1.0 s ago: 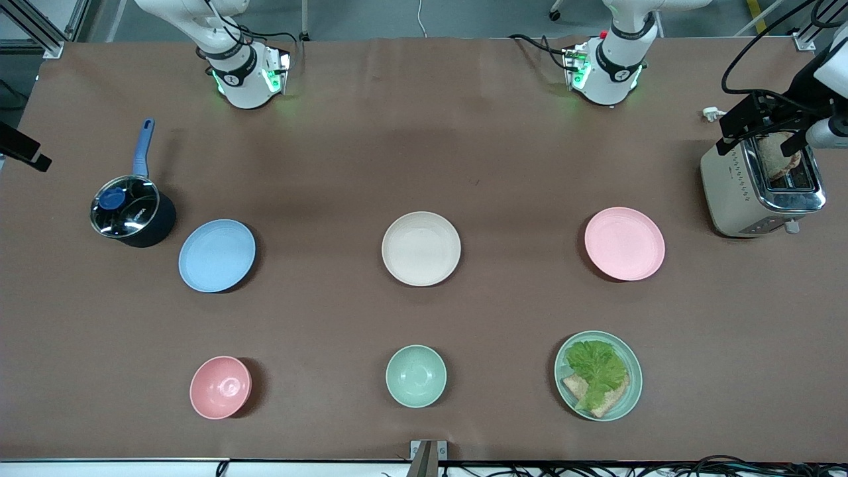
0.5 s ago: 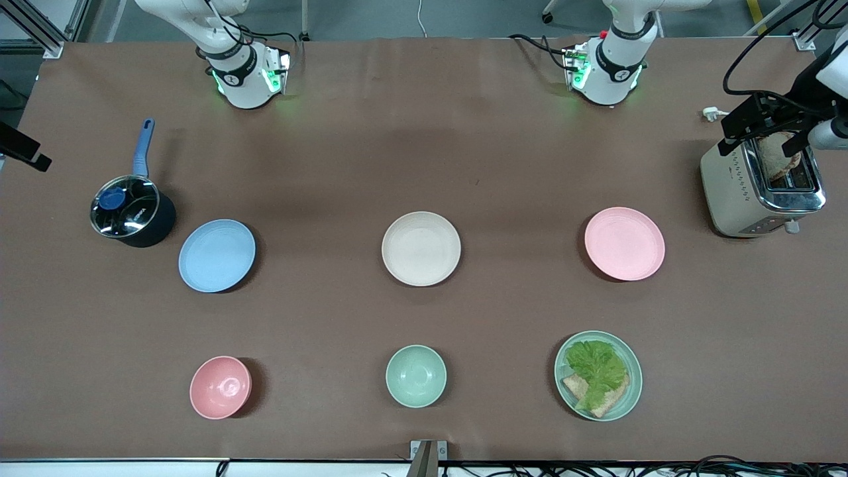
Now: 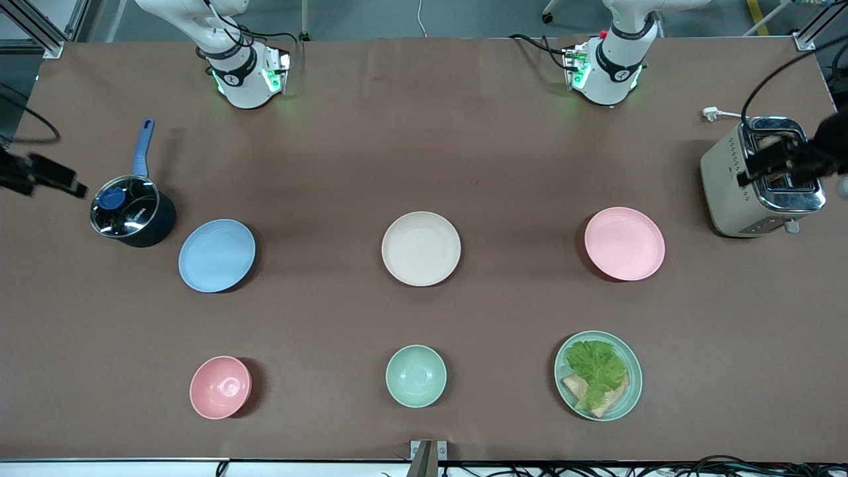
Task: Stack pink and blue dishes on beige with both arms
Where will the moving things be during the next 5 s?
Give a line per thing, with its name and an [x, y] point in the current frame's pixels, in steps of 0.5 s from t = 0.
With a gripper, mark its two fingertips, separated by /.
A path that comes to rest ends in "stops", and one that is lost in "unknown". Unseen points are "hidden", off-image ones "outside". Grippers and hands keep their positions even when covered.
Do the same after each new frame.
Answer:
blue plate: [217, 256] [217, 256] [217, 256] [217, 256] [220, 256] [212, 258] [197, 263] [246, 263] [289, 267] [315, 266] [342, 254]
pink plate: [624, 244] [624, 244] [624, 244] [624, 244] [620, 245] [611, 249] [526, 254] [457, 262] [427, 253] [422, 244] [421, 245]
robot's left gripper: [741, 184]/[790, 184] [695, 239]/[732, 245] [656, 259]/[684, 266] [645, 258]/[667, 266] [649, 259]/[653, 261] [653, 263]/[655, 264] [567, 263]/[568, 264] [485, 266]/[487, 266] [459, 251]/[461, 251] [457, 242]/[462, 242] [466, 246]/[496, 246]
robot's right gripper: [38, 193]/[86, 195] [116, 249]/[151, 245] [159, 263]/[185, 257] [177, 264]/[195, 260] [188, 264]/[196, 262] [182, 261]/[183, 261] [151, 264]/[153, 264] [203, 259]/[206, 259] [248, 261]/[251, 261] [269, 260]/[272, 261] [305, 247]/[308, 248]

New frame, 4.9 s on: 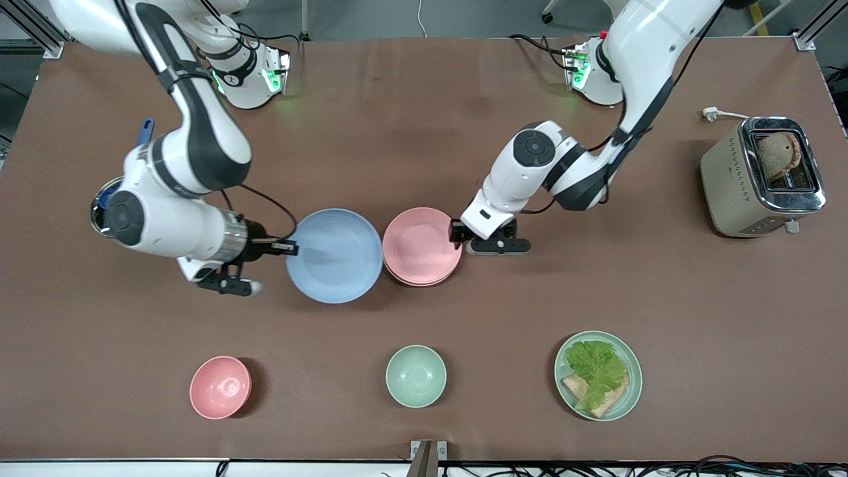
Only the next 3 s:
blue plate: [334, 256] [389, 247] [416, 244] stops
robot's left gripper: [457, 246]/[483, 246] [561, 263]/[605, 259] [632, 246]/[683, 244] [720, 164]/[781, 164] [722, 142]/[784, 142] [713, 167]/[771, 166] [726, 166]/[783, 168]
robot's right gripper: [295, 249]/[298, 250] [359, 239]/[361, 239] [383, 237]/[385, 237] [381, 234]/[389, 235] [317, 248]/[349, 251] [148, 241]/[193, 253] [17, 166]/[67, 183]

